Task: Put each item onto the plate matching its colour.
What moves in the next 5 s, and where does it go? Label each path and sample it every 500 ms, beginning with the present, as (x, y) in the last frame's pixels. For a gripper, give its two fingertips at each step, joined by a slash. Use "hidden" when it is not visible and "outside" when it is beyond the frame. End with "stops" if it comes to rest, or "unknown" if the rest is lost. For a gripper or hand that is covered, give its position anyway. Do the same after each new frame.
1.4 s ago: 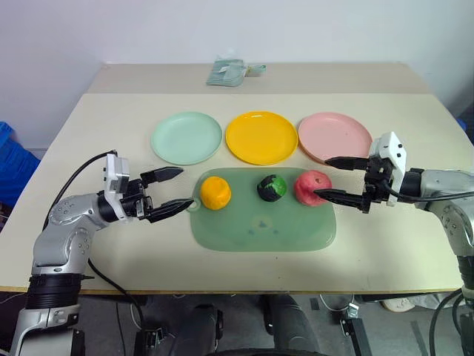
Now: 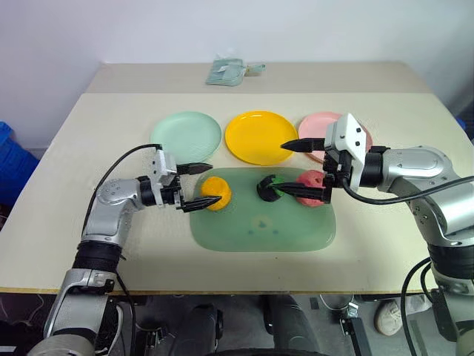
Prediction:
yellow mooncake-shaped item: (216, 193) (221, 180) (253, 139) (260, 136) (260, 137) (260, 137) (260, 137) (260, 137) (258, 138) stops
black and green mangosteen: (272, 188) (272, 188) (275, 189) (276, 189) (276, 189) (276, 184) (277, 182) (252, 138) (215, 127) (177, 126) (170, 124)
pinkish-red round fruit: (313, 188) (313, 188) (317, 189) (318, 189) (318, 189) (318, 189) (318, 189) (318, 189) (316, 189) (313, 188) (322, 175)
left gripper: (213, 166)/(222, 197) (223, 167)/(231, 192) (257, 129)/(269, 146) (256, 114)/(278, 126) (264, 143)/(279, 168) (277, 163)/(286, 194) (282, 168)/(289, 194) (251, 127)/(265, 143) (229, 122)/(244, 139) (210, 127)/(224, 151) (209, 153)/(217, 179)
right gripper: (280, 146)/(270, 185) (286, 147)/(275, 186) (313, 117)/(289, 144) (319, 113)/(292, 138) (311, 126)/(290, 155) (312, 136)/(293, 166) (312, 137)/(293, 167) (312, 134)/(292, 165) (311, 141)/(292, 169) (310, 150)/(292, 176) (326, 144)/(307, 167)

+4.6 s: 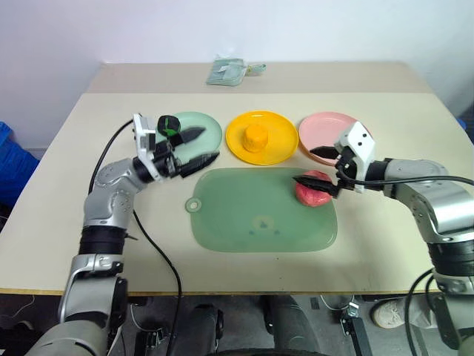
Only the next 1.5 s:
pinkish-red round fruit: (313, 188) (325, 171) (340, 150) (355, 130)
left gripper: (206, 128)/(220, 153) (209, 153)/(217, 178) (206, 151)/(217, 176) (203, 149)/(216, 174)
right gripper: (310, 151)/(293, 177) (329, 139)/(309, 161) (342, 111)/(317, 131) (356, 83)/(326, 101)

